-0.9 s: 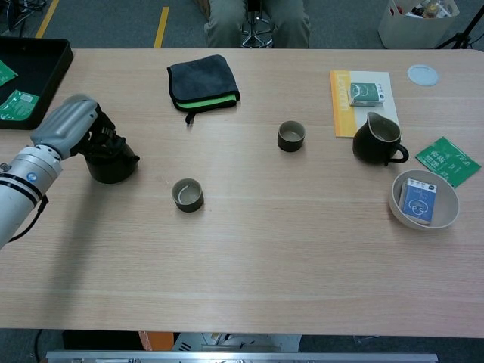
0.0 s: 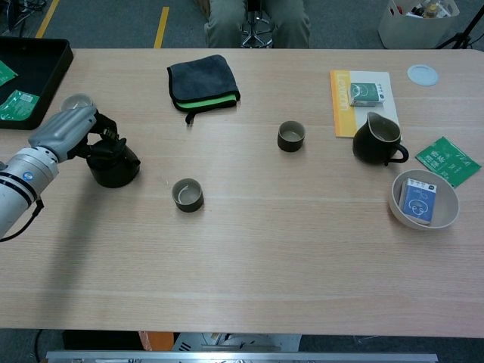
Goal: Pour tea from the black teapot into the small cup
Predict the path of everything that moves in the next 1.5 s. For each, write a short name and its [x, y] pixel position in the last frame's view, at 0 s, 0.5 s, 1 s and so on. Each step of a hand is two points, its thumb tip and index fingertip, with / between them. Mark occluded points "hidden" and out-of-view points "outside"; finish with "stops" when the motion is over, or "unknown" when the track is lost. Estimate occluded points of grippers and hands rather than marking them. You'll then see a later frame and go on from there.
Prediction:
five-fingered robot hand: [123, 141]/[115, 141] [126, 129]/[120, 132] [112, 107]/[113, 103] [26, 101]/[32, 82]

